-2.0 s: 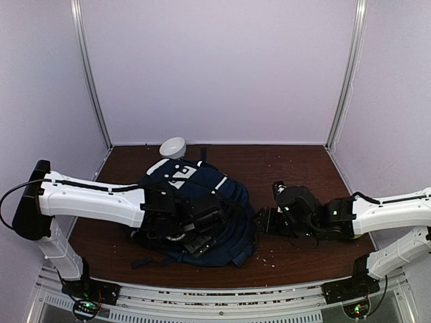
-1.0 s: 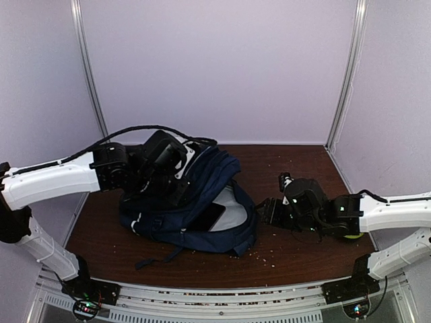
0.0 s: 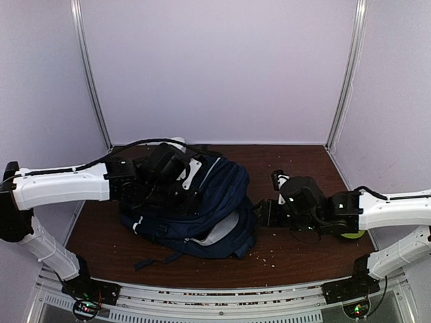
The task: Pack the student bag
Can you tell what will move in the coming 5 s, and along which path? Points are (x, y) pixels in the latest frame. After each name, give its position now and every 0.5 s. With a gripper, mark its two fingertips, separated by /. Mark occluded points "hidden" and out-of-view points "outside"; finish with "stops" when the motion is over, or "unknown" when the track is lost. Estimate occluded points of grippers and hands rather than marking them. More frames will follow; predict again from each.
navy blue backpack: (191, 205) (202, 204) (211, 203) stops
robot's left gripper: (199, 200)/(200, 201) (234, 185)/(246, 188) (189, 194)/(212, 214) (200, 201)/(213, 227) (205, 212)/(206, 214) stops
robot's right gripper: (253, 209)/(266, 210) (281, 205)/(293, 209) (271, 209)/(283, 212) (270, 213)/(282, 216) (263, 220)/(274, 220) (234, 245)/(246, 242) (233, 241)/(242, 239) (229, 236)/(238, 236) (251, 232)/(257, 232) (237, 234)/(249, 232) (238, 231)/(247, 231)

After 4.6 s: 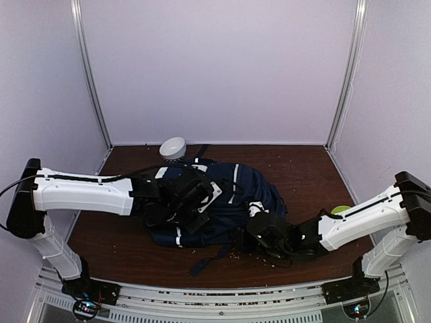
robot's right gripper: (229, 233)/(243, 231) (240, 230)/(250, 230) (262, 228)/(271, 228) (237, 233)/(247, 232) (237, 231)/(248, 230) (236, 228)/(240, 228) (244, 228)/(246, 228) (263, 225)/(265, 225) (291, 217)/(291, 217) (264, 228)/(278, 225) (261, 221)/(274, 220)

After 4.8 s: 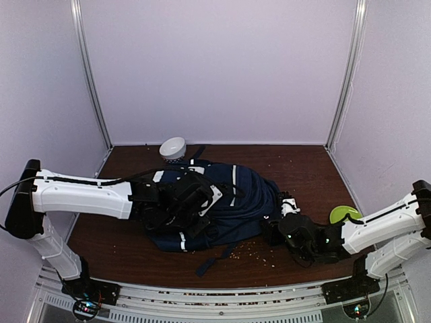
navy blue backpack: (213, 205) (213, 205) (213, 205) (213, 205) (213, 205) (213, 205) (221, 202) (243, 194) (252, 188) stops
robot's left gripper: (205, 216)/(206, 218) (205, 216)/(206, 218) (205, 216)/(206, 218) (205, 217)/(206, 219) (175, 208)/(200, 227) (139, 241)/(163, 237) (156, 229)/(170, 224) (188, 196)/(190, 195) (191, 172)/(201, 170) (207, 197)/(229, 188) (228, 217)/(246, 205)
robot's right gripper: (261, 222)/(275, 220) (268, 221)/(273, 220) (269, 220)/(270, 220) (278, 215)/(279, 215) (278, 214)/(279, 214) (277, 215)/(278, 215) (275, 220)/(276, 220) (279, 224)/(280, 224) (272, 226)/(273, 226) (267, 226)/(268, 225) (265, 227)/(266, 227)

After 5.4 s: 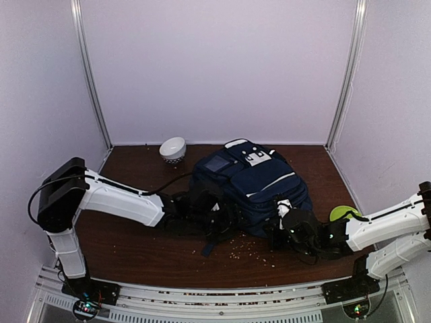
navy blue backpack: (251, 189) (251, 189) (251, 189) (250, 189) (250, 189) (249, 191) (247, 193) (244, 194) (241, 194) stops
robot's left gripper: (231, 235)/(249, 222) (229, 234)/(247, 220) (229, 226)/(245, 211) (234, 221)/(244, 211) (239, 216)/(240, 215) (233, 216)/(233, 215) (220, 216)/(221, 216) (206, 212)/(206, 212) (198, 211)/(202, 210) (192, 222)/(213, 211) (215, 222)/(236, 207)
robot's right gripper: (264, 227)/(265, 227) (262, 228)/(264, 227) (262, 228)/(263, 228) (262, 229)/(263, 228) (262, 230)/(263, 229) (274, 227)/(275, 227) (279, 227)/(280, 227) (270, 230)/(271, 230) (259, 232)/(260, 231) (255, 232)/(256, 232) (254, 231)/(255, 230)

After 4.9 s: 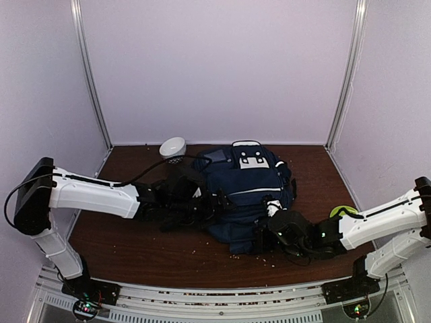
navy blue backpack: (240, 194) (240, 194) (240, 194) (239, 195) (237, 197) (227, 200) (221, 200) stops
robot's left gripper: (214, 221)/(236, 206) (214, 222)/(235, 205) (220, 229)/(238, 215) (222, 220)/(224, 218) (208, 213)/(209, 212) (179, 210)/(180, 210) (171, 203)/(172, 203) (163, 182)/(189, 195) (212, 183)/(233, 207) (217, 197)/(231, 220) (227, 210)/(227, 211)
robot's right gripper: (254, 231)/(255, 230) (254, 229)/(255, 229) (254, 230)/(255, 229) (250, 233)/(251, 233) (258, 235)/(259, 234) (247, 236)/(261, 232) (261, 211)/(272, 214) (263, 220)/(274, 223) (270, 223)/(280, 225) stops

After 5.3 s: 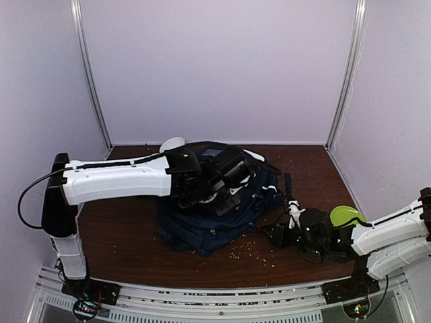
robot's left gripper: (227, 194)/(227, 194) (220, 177)/(234, 196) (224, 199)/(234, 218) (226, 207)/(231, 217) (228, 207)/(229, 209) (227, 189)/(229, 191) (226, 186)/(228, 188) (225, 186)/(227, 188) (224, 186)/(226, 188) (223, 186)/(224, 188) (218, 187)/(219, 190)
robot's right gripper: (261, 228)/(272, 226) (256, 223)/(266, 220) (267, 221)/(277, 221) (268, 220)/(278, 220) (268, 220)/(278, 220) (258, 223)/(268, 221) (249, 222)/(257, 219) (242, 222)/(249, 218) (241, 225)/(246, 221) (252, 222)/(258, 218) (244, 222)/(250, 217)

